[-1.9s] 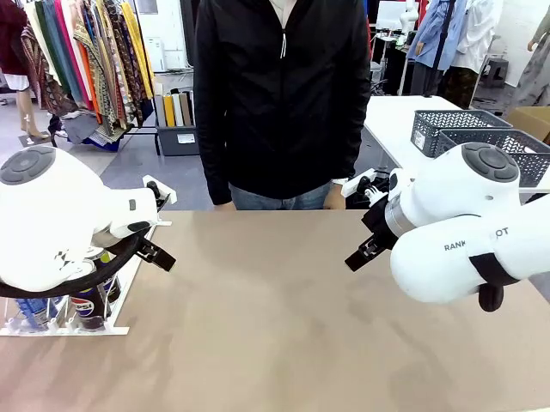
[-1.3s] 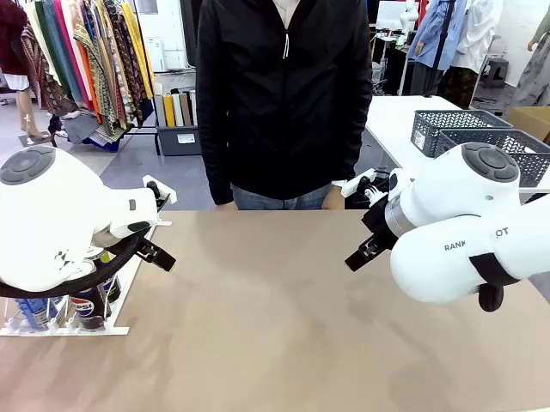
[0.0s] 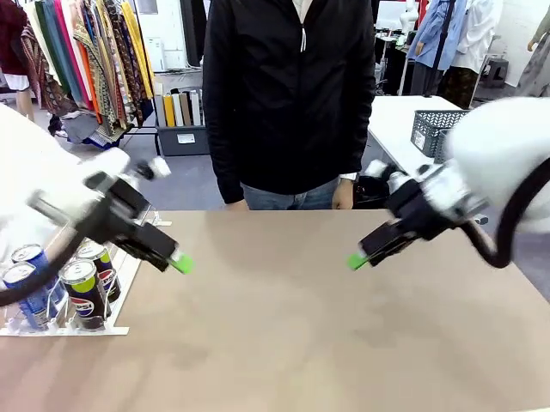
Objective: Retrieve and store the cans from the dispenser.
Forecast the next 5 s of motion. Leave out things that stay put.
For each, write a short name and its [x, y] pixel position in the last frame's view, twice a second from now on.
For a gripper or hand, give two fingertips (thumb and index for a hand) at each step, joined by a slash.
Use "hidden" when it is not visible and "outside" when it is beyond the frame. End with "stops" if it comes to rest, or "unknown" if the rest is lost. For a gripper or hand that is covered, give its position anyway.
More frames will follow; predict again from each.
gray perforated plastic basket: [493, 158] [493, 158] [493, 158] [482, 172] [454, 207] [426, 243] [432, 258] [434, 264] stops
hand on the left: [247, 219]/[242, 230] [311, 216]/[308, 227] [413, 176]/[419, 187] [455, 157]/[464, 172] [408, 172]/[410, 191] [362, 186]/[357, 211] [367, 198]/[363, 222] [332, 206]/[328, 227] [272, 212]/[267, 228] [225, 218]/[219, 229] [230, 220]/[224, 231]
hand on the right: [334, 207]/[339, 217] [365, 190]/[370, 204] [409, 154]/[417, 161] [434, 141]/[444, 144] [428, 165]/[441, 167] [423, 188]/[438, 189] [430, 203]/[440, 200] [407, 209]/[414, 208] [366, 209]/[372, 215] [333, 209]/[339, 219] [338, 208]/[343, 218]
robot's left gripper: [185, 266]/[167, 264] outside/[5, 211] outside outside outside [69, 232]/[26, 231] [76, 249]/[35, 240] [85, 259]/[46, 249] [109, 269]/[70, 263] [105, 281]/[65, 275] [103, 279]/[63, 274]
robot's right gripper: [376, 264]/[357, 263] [531, 225]/[544, 187] outside stops

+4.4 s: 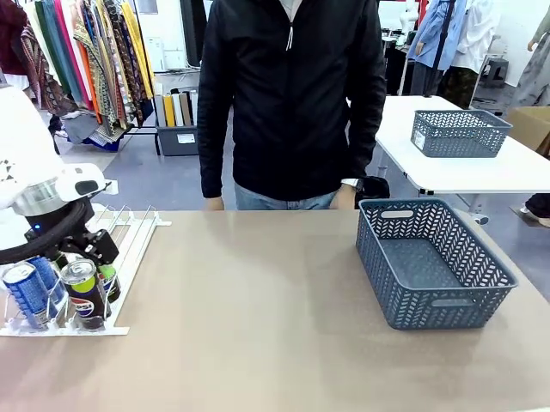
black Pepsi can: [86, 294] [85, 294] [85, 294] [79, 289] [53, 260] [19, 219] [11, 214] [71, 213] [247, 227] [277, 253] [274, 263]
black Pepsi can: [99, 272] [99, 272] [99, 272] [98, 273] [97, 280] [89, 293] stops
hand on the left: [223, 217]/[217, 228] [229, 219]/[223, 230] [235, 221]/[229, 232] [240, 223]/[234, 233] [242, 222]/[236, 233] [246, 221]/[240, 232] [267, 219]/[261, 230] [277, 216]/[272, 228] [266, 216]/[261, 228] outside outside
hand on the right: [333, 209]/[338, 220] [337, 208]/[342, 219] [341, 207]/[346, 217] [345, 206]/[349, 216] [346, 206]/[350, 216] [345, 208]/[349, 218] [360, 207]/[364, 218] [370, 210]/[374, 220] [359, 210]/[363, 221] [355, 210]/[360, 220] [361, 202]/[367, 213]
robot's left gripper: [108, 277]/[68, 272] [102, 280]/[62, 275] [98, 282]/[72, 279] [98, 282]/[72, 278] [78, 254]/[49, 249] [15, 191]/outside [6, 192]/outside [73, 189]/[43, 182] [274, 218]/[251, 205] [290, 250]/[272, 237] [286, 260]/[268, 246]

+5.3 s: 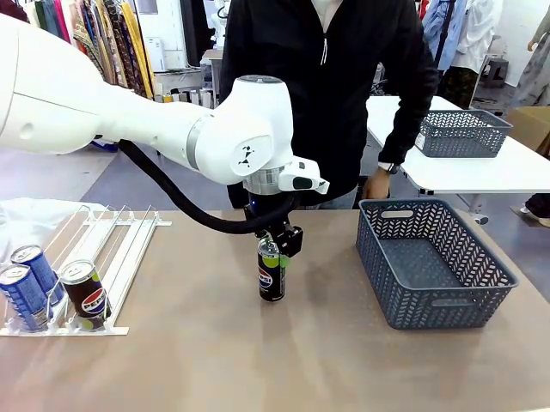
black Pepsi can: [272, 269] [272, 274] [272, 274] [272, 274] [326, 237] [392, 191] [416, 225] [417, 234] stops
hand on the left: outside outside [287, 185]/[290, 196] [291, 222]/[268, 238] [341, 204]/[326, 220] [401, 171]/[406, 185] [423, 205]/[432, 218] [395, 191]/[401, 204] [310, 196]/[309, 208] [244, 217]/[239, 229] outside
hand on the right: [364, 197]/[370, 209] [345, 209]/[351, 219] [350, 209]/[355, 219] [349, 209]/[355, 219] [351, 208]/[356, 218] [353, 208]/[357, 218] outside [345, 209]/[350, 219] [339, 209]/[344, 219] stops
robot's left gripper: [285, 264]/[267, 250] [288, 257]/[262, 238] [253, 191]/[221, 179] [47, 180]/[51, 190] outside outside outside outside [67, 231]/[27, 238] [98, 258]/[58, 262] [102, 280]/[60, 281]

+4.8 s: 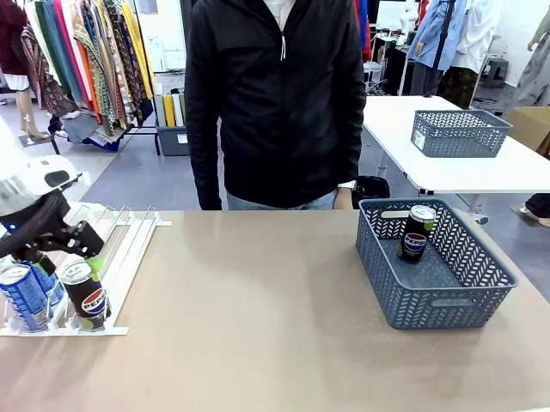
black Pepsi can: [87, 295] [87, 295] [87, 295] [86, 294] [66, 271] [19, 220] [13, 213] [85, 224] [202, 241] [271, 255] [268, 264]
hand on the right: [335, 209]/[339, 220] [336, 211]/[340, 221] [341, 212]/[345, 222] [352, 214]/[356, 225] [361, 215]/[365, 226] [360, 213]/[364, 224] [358, 212]/[362, 223] stops
robot's left gripper: [97, 271]/[55, 273] [106, 287]/[64, 285] [106, 289]/[65, 285] [102, 290]/[74, 287] [90, 272]/[61, 269] [6, 191]/outside [6, 187]/outside [83, 182]/[50, 180] [272, 221]/[248, 207] [284, 269]/[266, 252] [275, 280]/[260, 262]

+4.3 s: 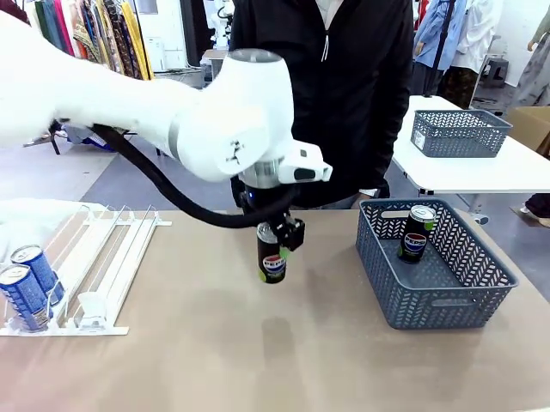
black Pepsi can: [272, 251] [269, 260] [266, 269] [264, 278] [283, 265] [302, 251] [324, 241] [358, 247] [391, 252] [412, 256] [412, 256]
hand on the left: outside outside outside outside outside outside [326, 210]/[314, 235] [322, 204]/[314, 223] [318, 198]/[313, 211] [286, 203]/[283, 213] [242, 217]/[238, 228]
hand on the right: [354, 211]/[359, 221] [354, 211]/[359, 221] [354, 211]/[359, 221] [353, 211]/[358, 221] [355, 210]/[360, 220] [356, 209]/[361, 219] [356, 208]/[361, 218] [351, 208]/[356, 219] [346, 209]/[351, 219] [337, 209]/[343, 219] [329, 208]/[334, 218]
robot's left gripper: [285, 255]/[265, 239] [276, 279]/[261, 261] [275, 282]/[261, 263] [281, 250]/[256, 225] [181, 173]/[150, 170] outside outside outside outside [4, 229]/outside [4, 245]/outside

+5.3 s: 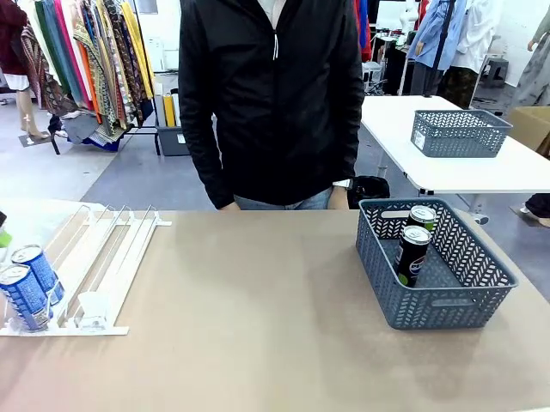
gray perforated plastic basket: [434, 264] [434, 264] [434, 264] [439, 254] [466, 205] [491, 164] [493, 159] stops
black Pepsi can: [417, 234] [417, 234] [417, 234] [421, 226] [441, 185] [465, 156] [473, 153] stops
black Pepsi can: [412, 256] [412, 256] [412, 256] [418, 246] [454, 198] [492, 163] [499, 158] stops
blue drink can: [26, 298] [26, 298] [26, 298] [26, 298] [26, 298] [21, 294] [4, 281] hidden hidden hidden [160, 209]
blue drink can: [38, 276] [38, 276] [38, 276] [38, 276] [38, 276] [38, 276] [37, 281] [31, 290] [25, 298] stops
hand on the left: [242, 218]/[238, 229] [297, 208]/[293, 227] [352, 199]/[348, 225] [375, 204]/[378, 232] [414, 171]/[429, 191] [479, 157]/[490, 164] [495, 154]/[504, 159] outside outside outside outside
hand on the right: [329, 208]/[334, 218] [387, 205]/[396, 215] [444, 203]/[458, 212] [438, 205]/[454, 204] [434, 160]/[452, 160] [434, 137]/[452, 131] [435, 139]/[448, 137] [390, 173]/[400, 177] [346, 208]/[352, 217] [341, 208]/[347, 217] [350, 207]/[357, 209]
robot's left gripper: [5, 244]/outside [29, 272]/outside [41, 285]/outside [44, 285]/outside [37, 290]/[7, 291] [34, 290]/[5, 291] outside outside outside outside [165, 201]/[143, 193]

